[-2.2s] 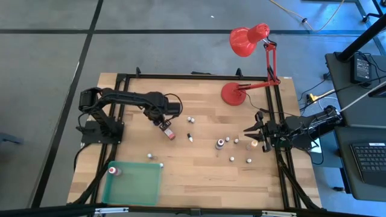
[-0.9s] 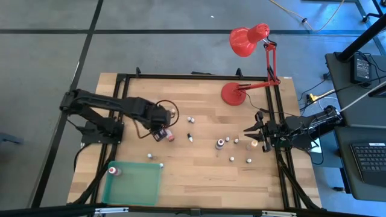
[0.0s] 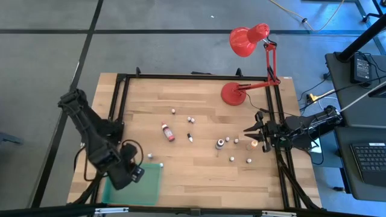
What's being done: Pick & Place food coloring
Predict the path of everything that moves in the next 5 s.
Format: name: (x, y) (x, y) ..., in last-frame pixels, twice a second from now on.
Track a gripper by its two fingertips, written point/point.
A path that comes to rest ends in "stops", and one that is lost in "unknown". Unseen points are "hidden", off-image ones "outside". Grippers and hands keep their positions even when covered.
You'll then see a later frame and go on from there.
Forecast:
robot's left gripper: (130, 169)/(134, 172) (122, 177)/(127, 179) (121, 171)/(125, 173) (118, 170)/(124, 173) (118, 170)/(124, 173) (116, 168)/(122, 171) (137, 154)/(141, 157) (157, 136)/(160, 140) (158, 138)/(161, 143) (145, 147)/(152, 152) (147, 150)/(154, 155)

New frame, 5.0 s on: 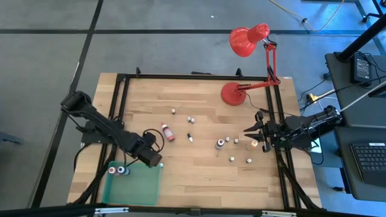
robot's left gripper: (147, 150)/(154, 155) (146, 153)/(153, 158) (148, 155)/(152, 158) (148, 157)/(150, 159) (151, 159)/(153, 161) (152, 168)/(154, 170) (145, 177)/(147, 179) (142, 180)/(145, 181) (141, 181)/(144, 182) (146, 175)/(149, 177) (161, 158)/(163, 160)

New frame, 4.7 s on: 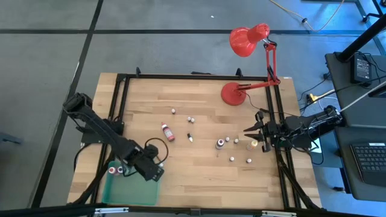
robot's left gripper: (153, 168)/(156, 170) (164, 152)/(165, 155) (164, 149)/(167, 155) (162, 154)/(165, 159) (162, 156)/(165, 161) (161, 160)/(164, 165) (160, 161)/(163, 166) stops

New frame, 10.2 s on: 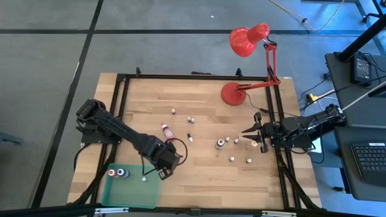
robot's left gripper: (161, 163)/(162, 165) (155, 170)/(157, 173) (151, 173)/(153, 174) (151, 171)/(153, 172) (151, 170)/(153, 172) (150, 170)/(153, 173) (151, 167)/(154, 170) (168, 135)/(171, 139) (164, 122)/(168, 126) (174, 127)/(177, 132) (190, 144)/(190, 150)
robot's right gripper: (242, 136)/(242, 133) (242, 136)/(242, 133) (242, 136)/(242, 133) (242, 136)/(242, 133) (242, 136)/(242, 133) (242, 136)/(242, 133) (242, 136)/(242, 133) (242, 136)/(242, 133) (244, 133)/(243, 130) (245, 125)/(245, 122) (239, 123)/(240, 120)

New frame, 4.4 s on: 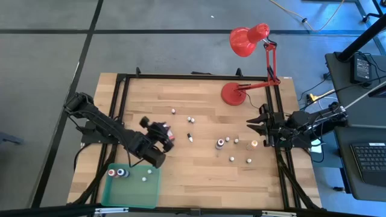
robot's left gripper: (168, 123)/(171, 127) (191, 145)/(191, 150) (175, 135)/(174, 140) (165, 128)/(164, 133) stops
robot's right gripper: (246, 125)/(246, 122) (239, 123)/(240, 120) (247, 130)/(249, 127) (253, 133)/(255, 131) (248, 138)/(254, 134) (248, 143)/(255, 138) (250, 147)/(257, 142) (252, 147)/(258, 141) (252, 149)/(258, 144) (251, 149)/(255, 145) (249, 149)/(253, 145)

